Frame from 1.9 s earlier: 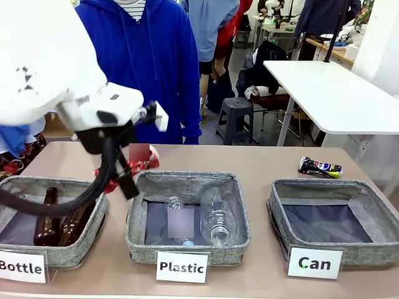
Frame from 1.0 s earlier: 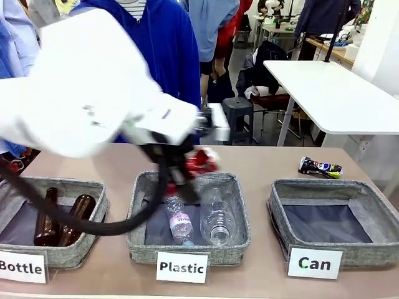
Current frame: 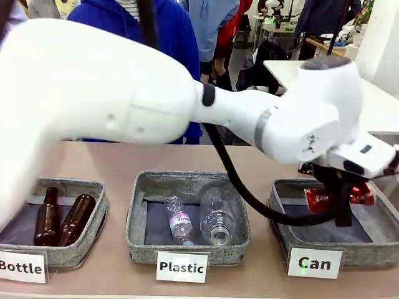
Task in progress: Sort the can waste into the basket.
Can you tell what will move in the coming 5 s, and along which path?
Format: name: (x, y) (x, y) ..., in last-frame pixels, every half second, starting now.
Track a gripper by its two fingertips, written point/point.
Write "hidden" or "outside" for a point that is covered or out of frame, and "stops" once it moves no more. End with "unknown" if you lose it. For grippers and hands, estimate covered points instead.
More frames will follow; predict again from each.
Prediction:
crushed red can: (339, 197) (340, 194) (337, 207) (334, 225) (332, 235) stops
robot's left gripper: (343, 215)/(343, 215) (345, 220)/(338, 198) (348, 218)/(341, 197) (342, 206)/(331, 178) (277, 146)/(262, 125) (127, 119)/(120, 117) (28, 135)/(38, 147) outside/(12, 182) (0, 162)/(15, 173) stops
robot's right gripper: outside outside outside outside outside outside (327, 177)/(329, 145) (328, 174)/(331, 142) (325, 177)/(328, 144) (325, 176)/(327, 144) (329, 150)/(308, 140)

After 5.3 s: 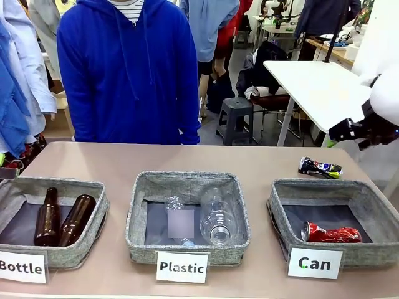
crushed black Pepsi can: (320, 168) (320, 168) (320, 168) (320, 168) (320, 168) (320, 168) (320, 168) (320, 168) (320, 169) (324, 167) (336, 160)
robot's right gripper: (356, 147)/(326, 143) (355, 150)/(325, 146) (362, 162)/(330, 160) (354, 151)/(325, 150) (345, 154)/(332, 165) (330, 152)/(338, 170) (322, 159)/(325, 175) (317, 168)/(316, 181) (318, 174)/(317, 181) (318, 175)/(317, 181) (319, 169)/(318, 175)

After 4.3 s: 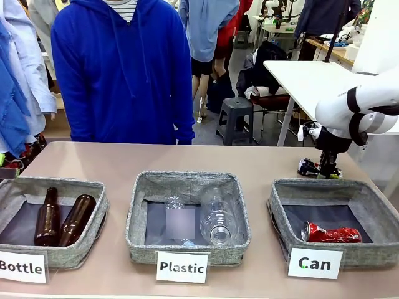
crushed black Pepsi can: (320, 170) (331, 163) (343, 155) (359, 164) (365, 181) (360, 191) (352, 219) stops
robot's right gripper: (318, 177)/(317, 180) (318, 175)/(317, 180) (326, 156)/(325, 161) (353, 170)/(355, 175) (359, 190)/(364, 197) (355, 173)/(366, 191) (356, 174)/(368, 192) (352, 176)/(358, 192) (323, 161)/(310, 150) (317, 134)/(312, 106) (314, 140)/(308, 112)

